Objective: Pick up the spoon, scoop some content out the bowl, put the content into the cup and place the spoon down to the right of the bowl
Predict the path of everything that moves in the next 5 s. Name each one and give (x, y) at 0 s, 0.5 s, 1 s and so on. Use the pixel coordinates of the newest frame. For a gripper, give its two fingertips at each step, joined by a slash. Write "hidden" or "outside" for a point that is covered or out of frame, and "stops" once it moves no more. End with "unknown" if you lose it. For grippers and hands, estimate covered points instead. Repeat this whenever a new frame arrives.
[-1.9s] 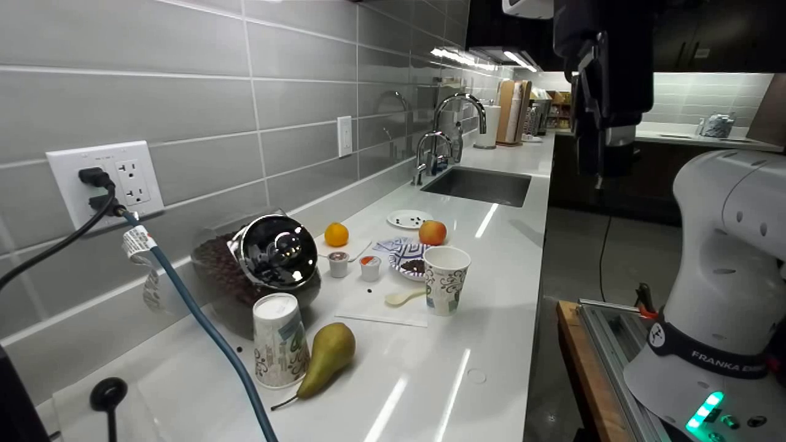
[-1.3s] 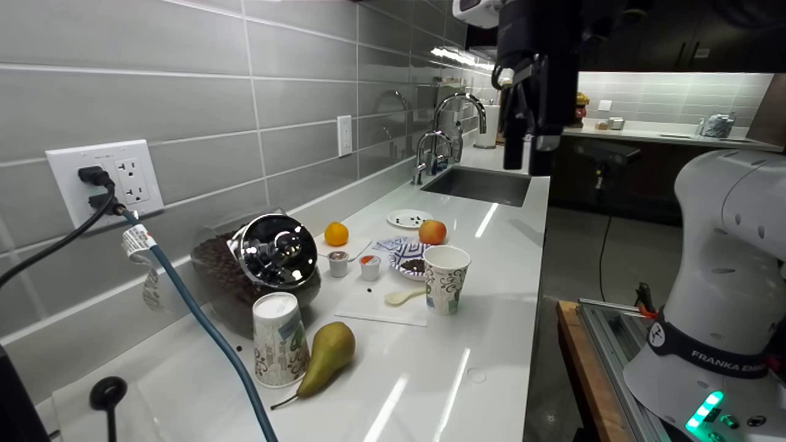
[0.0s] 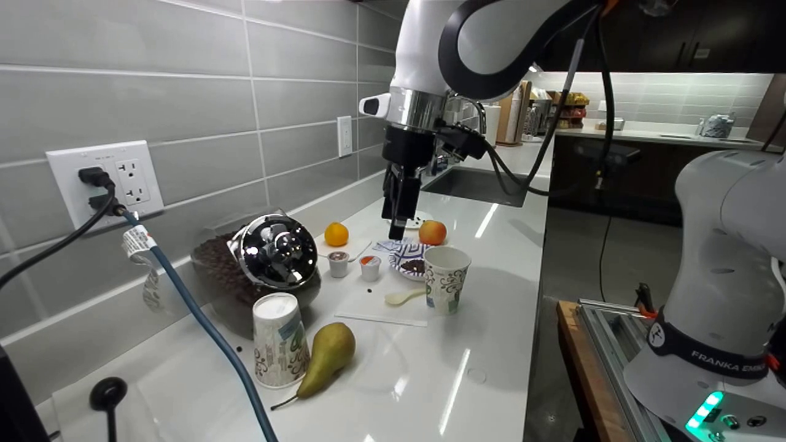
cream plastic spoon: (413, 295) (413, 295) (413, 295) (413, 295) (413, 295) (413, 295) (413, 295) (408, 294) (400, 294) (389, 292) (375, 289)
gripper: (387, 218)/(395, 238) (405, 244)/(417, 266) (409, 264)/(424, 287) (403, 268)/(418, 291) (402, 283)/(413, 301) (404, 288)/(414, 303) (407, 290)/(416, 306) (407, 293)/(411, 301) (402, 292)/(405, 298) (383, 290)/(385, 296) (376, 286)/(374, 290)

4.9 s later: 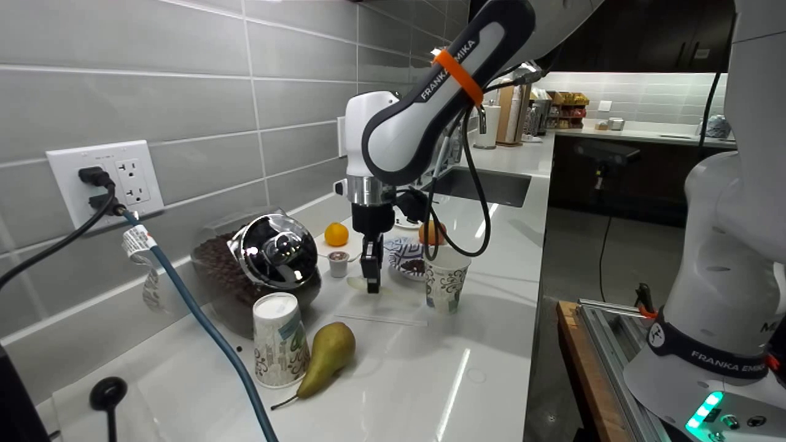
cream plastic spoon: (376, 289) (370, 290) (365, 290) (361, 291) stops
gripper: (375, 287)/(374, 292) (369, 278)/(366, 282) (357, 276)/(351, 281) (346, 273)/(329, 286) (355, 269)/(333, 286) (364, 269)/(341, 285) (360, 277)/(344, 288) (359, 278)/(344, 289) (354, 286)/(344, 293) stops

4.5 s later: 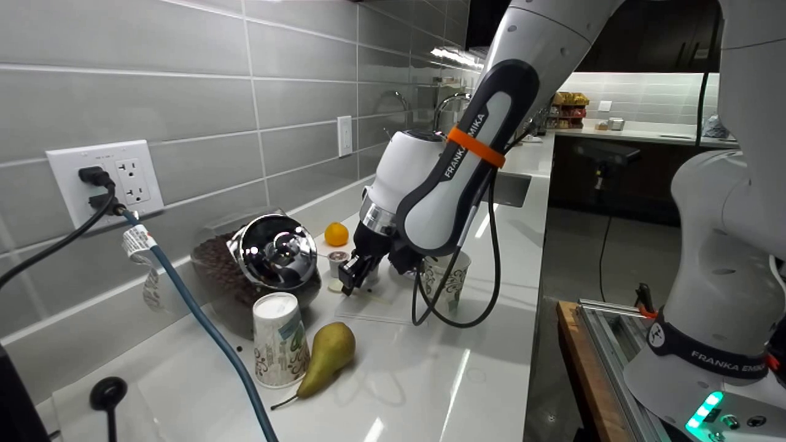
cream plastic spoon: (357, 292) (356, 292) (356, 291) (359, 278) (363, 258) (376, 222) (401, 212) (427, 208) (435, 230) (440, 236) (435, 242)
gripper: (354, 287)/(345, 293) (352, 289)/(347, 293) (351, 288)/(347, 291) (354, 278)/(350, 281) (359, 254)/(355, 257) (370, 222)/(366, 225) (397, 208)/(396, 212) (421, 207)/(420, 212) (427, 230)/(427, 235) (434, 235)/(435, 240) (428, 245)/(430, 249)

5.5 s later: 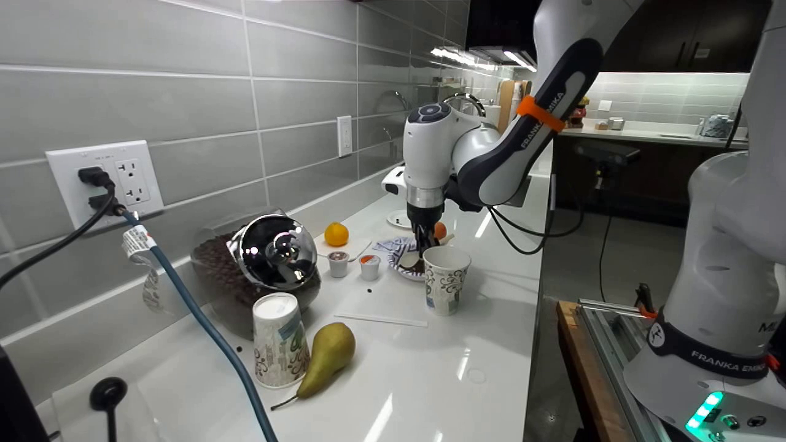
cream plastic spoon: (427, 248) (426, 249) (431, 252) (430, 252) (430, 253) (433, 250) (442, 244) (446, 241) (445, 242) (442, 246) (438, 249)
gripper: (420, 250)/(422, 255) (418, 252)/(421, 257) (424, 254)/(427, 258) (427, 254)/(430, 258) (423, 256)/(426, 261) (424, 253)/(428, 258) (436, 246)/(439, 250) (440, 243)/(443, 247) (437, 246)/(441, 250) (434, 249)/(438, 253) (431, 253)/(435, 257)

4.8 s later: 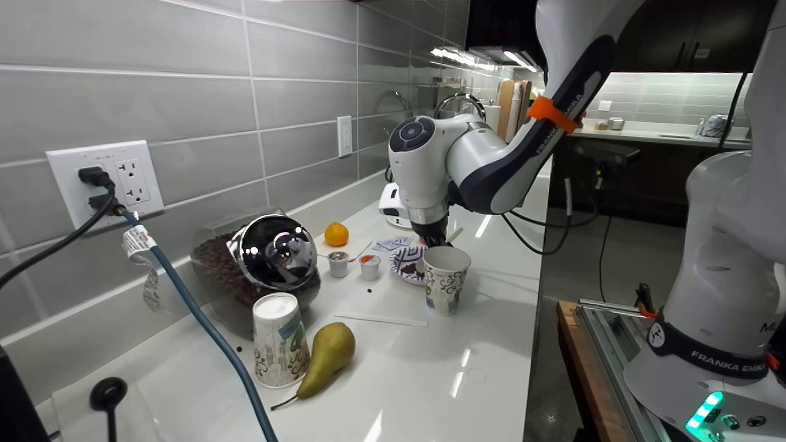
cream plastic spoon: (440, 248) (436, 250) (434, 252) (431, 256) (430, 258) (430, 259) (431, 261) (431, 262) (431, 262) (432, 261) (436, 254)
gripper: (432, 251)/(436, 255) (429, 256)/(432, 260) (424, 258)/(428, 262) (423, 263)/(427, 267) (425, 265)/(428, 269) (425, 264)/(431, 270) (429, 262)/(441, 275) (435, 266)/(438, 269) (433, 267)/(436, 270) (432, 267)/(435, 270) (438, 260)/(441, 264)

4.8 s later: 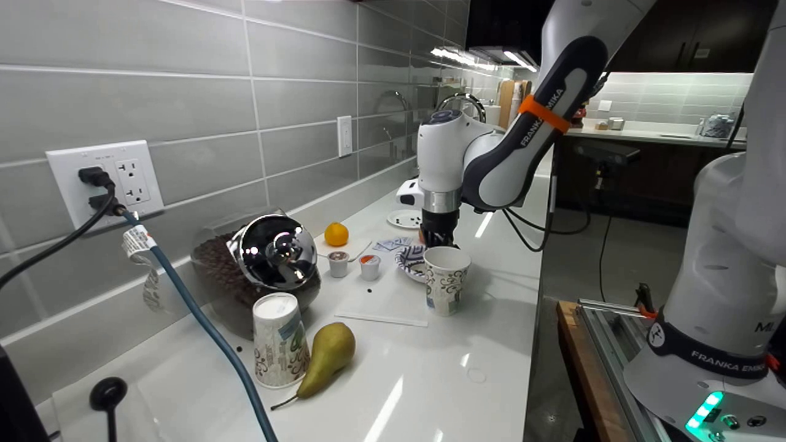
cream plastic spoon: (434, 259) (440, 246) (450, 228) (464, 206) (464, 219) (468, 224) (473, 221) (475, 218) (474, 216) (473, 214) (468, 206)
spoonful of coffee beans: (415, 266) (420, 253) (429, 233) (442, 214) (445, 230) (449, 238) (453, 237) (454, 236) (453, 240) (452, 244) hidden
gripper: (436, 265)/(439, 268) (437, 249)/(439, 253) (449, 229)/(452, 233) (463, 207)/(467, 210) (465, 218)/(470, 222) (471, 226)/(475, 230) (475, 221)/(479, 225) (475, 216)/(479, 220) (472, 211)/(477, 215) (473, 211)/(478, 215) (470, 201)/(475, 206)

